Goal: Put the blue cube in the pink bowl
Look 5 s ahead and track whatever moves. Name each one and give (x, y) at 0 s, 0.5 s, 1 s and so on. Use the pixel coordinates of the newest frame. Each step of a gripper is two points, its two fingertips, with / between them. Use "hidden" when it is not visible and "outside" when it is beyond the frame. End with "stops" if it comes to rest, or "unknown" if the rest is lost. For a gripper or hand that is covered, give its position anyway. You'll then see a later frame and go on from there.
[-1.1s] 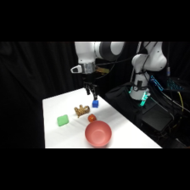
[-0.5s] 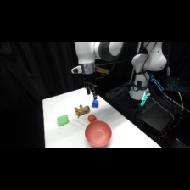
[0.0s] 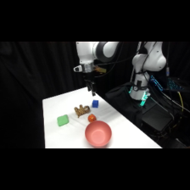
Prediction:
blue cube: (95, 104) (95, 104) (95, 104) (95, 104) (95, 104) (95, 104) (95, 104) (96, 103) (95, 99) (95, 94) (94, 92)
gripper: (89, 91)/(94, 95) (90, 88)/(93, 92) (92, 88)/(93, 92) (94, 92)/(94, 97) (95, 97)/(94, 102) (96, 100)/(95, 105) (95, 102)/(94, 106) (95, 102)/(95, 105) (95, 98)/(95, 101) (94, 93)/(94, 95) (93, 90)/(93, 93)

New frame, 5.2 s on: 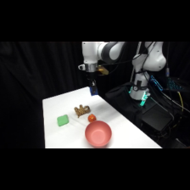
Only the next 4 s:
blue cube: (94, 91) (95, 95) (96, 102) (96, 111) (96, 123) (96, 131) (97, 136) stops
gripper: (92, 91)/(94, 94) (93, 94)/(95, 98) (93, 101)/(97, 106) (93, 110)/(97, 115) (94, 121)/(98, 126) (94, 130)/(98, 135) (91, 128)/(99, 137) (92, 120)/(101, 130) (94, 111)/(104, 119)

